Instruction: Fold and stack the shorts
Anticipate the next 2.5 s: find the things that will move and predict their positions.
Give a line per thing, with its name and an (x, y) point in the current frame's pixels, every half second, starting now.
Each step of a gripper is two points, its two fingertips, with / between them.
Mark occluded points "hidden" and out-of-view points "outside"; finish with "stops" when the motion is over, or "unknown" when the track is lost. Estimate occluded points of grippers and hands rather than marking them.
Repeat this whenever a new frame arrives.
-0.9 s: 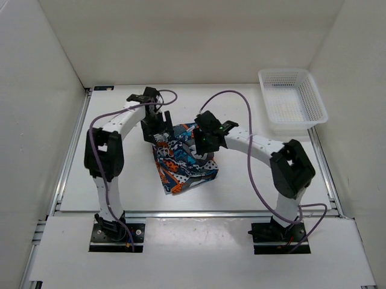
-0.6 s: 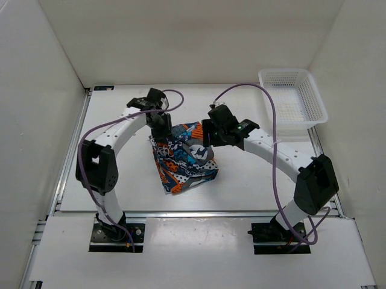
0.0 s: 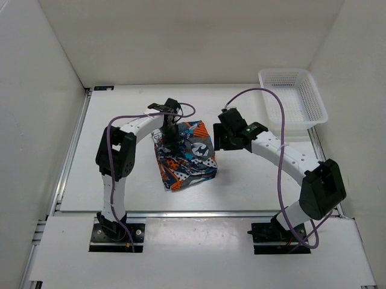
robot's left gripper: (178, 153)/(178, 153) (173, 144)/(173, 144) (158, 159)/(159, 159) (156, 142)/(163, 140) (162, 162)/(162, 162) (151, 129)/(165, 126)
robot's right gripper: (216, 147)/(229, 146) (218, 148)/(232, 147) (219, 149)/(232, 148) (216, 150)/(220, 149) (196, 166)/(196, 166) (202, 136)/(222, 134)

